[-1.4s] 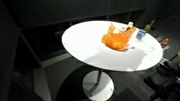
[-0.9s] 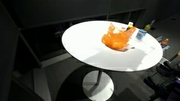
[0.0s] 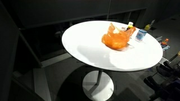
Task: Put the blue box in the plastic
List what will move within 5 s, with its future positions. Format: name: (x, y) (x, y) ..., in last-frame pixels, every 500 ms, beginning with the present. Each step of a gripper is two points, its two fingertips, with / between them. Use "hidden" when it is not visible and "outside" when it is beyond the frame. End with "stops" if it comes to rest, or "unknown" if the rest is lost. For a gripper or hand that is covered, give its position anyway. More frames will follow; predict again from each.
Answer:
blue box: (141, 35) (141, 35) (141, 35) (141, 35) (141, 35) (141, 35) (141, 35) (141, 35) (141, 35) (143, 31) (142, 22)
gripper: outside outside outside outside/(157, 1) (168, 1)/(158, 4) (161, 16)/(152, 18) (151, 26)/(142, 28) (146, 30)/(139, 32) (143, 33)/(138, 34) (144, 29)/(140, 30) (142, 18)/(138, 19)

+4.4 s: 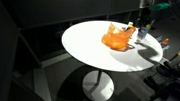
blue box: (143, 33) (142, 23) (140, 20) (136, 18) (130, 20) (123, 25) (121, 28) (118, 32) (116, 35) stops
gripper: (143, 31)/(139, 32) (143, 20)/(139, 21) (139, 14)/(135, 15) (138, 15)/(134, 16) (130, 17)/(127, 18) (122, 22)/(120, 23) (118, 27)/(116, 28) (117, 30)/(115, 32) (117, 32)/(114, 33) (119, 28)/(114, 31) (122, 21)/(117, 24)

